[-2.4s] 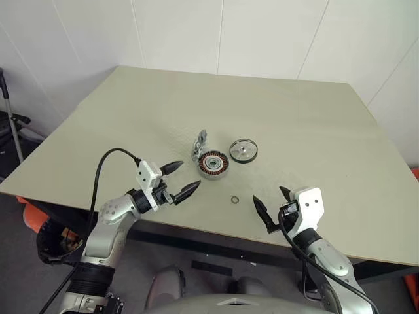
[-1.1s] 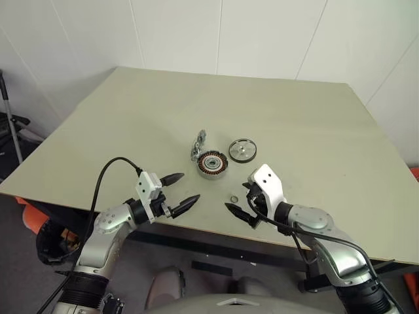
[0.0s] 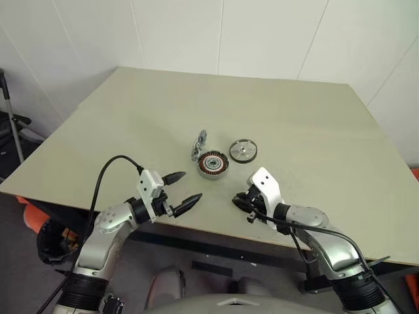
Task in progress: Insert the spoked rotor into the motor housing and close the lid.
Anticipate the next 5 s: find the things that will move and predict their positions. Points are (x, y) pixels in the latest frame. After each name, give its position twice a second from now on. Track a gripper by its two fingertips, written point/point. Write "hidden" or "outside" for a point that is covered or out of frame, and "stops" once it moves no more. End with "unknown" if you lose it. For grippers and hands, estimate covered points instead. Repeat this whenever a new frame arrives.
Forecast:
small metal ring: (234, 200) (227, 184) (217, 166) (213, 163) (210, 163) hidden (209, 162) stops
left gripper: (186, 173)/(202, 194) (187, 172)/(203, 192) (188, 170)/(205, 191) (188, 170)/(205, 190) (189, 170)/(206, 190) (191, 168)/(208, 188) (191, 167)/(208, 187) (190, 169)/(207, 188) (187, 170)/(204, 189) stops
right gripper: (232, 200)/(236, 195) (224, 185)/(228, 180) (215, 168)/(219, 164) (210, 163)/(214, 159) (205, 165)/(211, 159) (201, 161)/(211, 153) (211, 156)/(216, 152) (212, 160)/(215, 156) (212, 160)/(215, 156) (210, 162)/(213, 158) (208, 162)/(211, 158)

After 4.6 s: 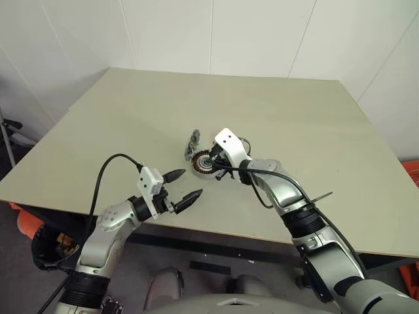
right gripper: (209, 163)/(213, 159) (208, 162)/(211, 158) (207, 162)/(211, 158) (207, 161)/(211, 157) (206, 160)/(210, 156) (205, 159)/(209, 155) (204, 156)/(208, 153) (203, 154)/(208, 150) (203, 153)/(207, 149) (202, 158)/(206, 154) (201, 163)/(205, 159)

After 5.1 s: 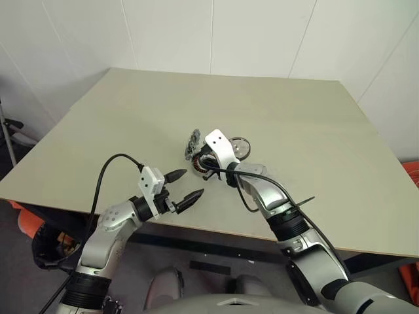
right gripper: (201, 164)/(205, 160) (203, 152)/(208, 148) (203, 153)/(208, 149) (205, 153)/(209, 149) (224, 143)/(233, 138) (246, 134)/(259, 130) (247, 141)/(252, 146) (245, 136)/(249, 147) (236, 139)/(243, 150) (236, 142)/(241, 149) (243, 143)/(245, 146)

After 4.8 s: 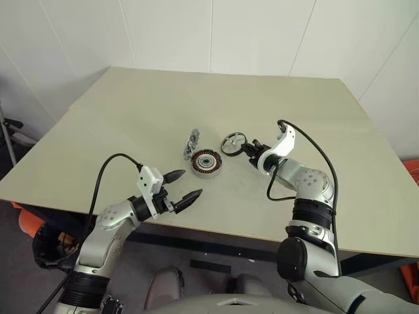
spoked rotor: (234, 144) (236, 137) (226, 148) (212, 154) (209, 155) (207, 156) (208, 160) stops
right gripper: (242, 145)/(244, 148) (245, 139)/(246, 143) (237, 151)/(238, 155) (219, 154)/(221, 158) (215, 154)/(217, 158) (213, 156)/(215, 161) (217, 154)/(219, 162) (229, 150)/(234, 156) (215, 156)/(219, 155) (207, 158)/(211, 154) (206, 161)/(211, 155)

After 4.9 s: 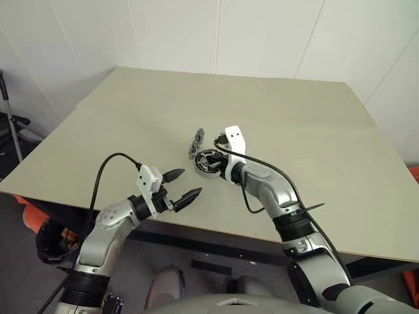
spoked rotor: (209, 161) (209, 161) (209, 161) (209, 161) (209, 161) (209, 161) (211, 162) (211, 162) (225, 166) (243, 171) (252, 167)
motor housing with hinged lid: (207, 158) (207, 158) (207, 158) (207, 158) (207, 158) (207, 158) (208, 158) (209, 158) (223, 161) (242, 164) (253, 159)
right gripper: (206, 158)/(211, 154) (205, 173)/(214, 159) (202, 184)/(215, 159) (210, 188)/(221, 158) (212, 187)/(221, 157) (214, 188)/(221, 158) (213, 181)/(220, 157) (212, 175)/(219, 155) (222, 178)/(231, 159) (237, 183)/(249, 164) (239, 172)/(253, 159)

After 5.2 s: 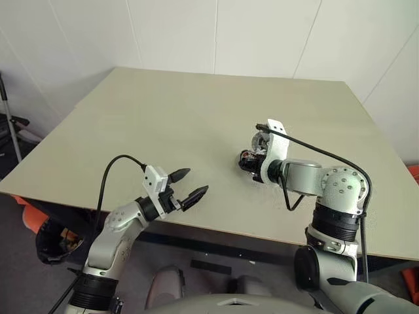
spoked rotor: (254, 162) (253, 177) (245, 186) (246, 188) (246, 186) (246, 186) (246, 186) (239, 185) (233, 181) (228, 172) (228, 173)
motor housing with hinged lid: (256, 155) (255, 170) (247, 178) (247, 180) (249, 179) (249, 179) (249, 179) (241, 181) (237, 175) (231, 166) (229, 167)
right gripper: (239, 164)/(252, 154) (237, 180)/(249, 169) (213, 169)/(223, 165) (211, 179)/(222, 167) (232, 200)/(244, 175) (243, 215)/(252, 179) (247, 208)/(253, 179) (242, 202)/(247, 176) (230, 194)/(239, 172) (218, 179)/(230, 162) (213, 171)/(225, 158)

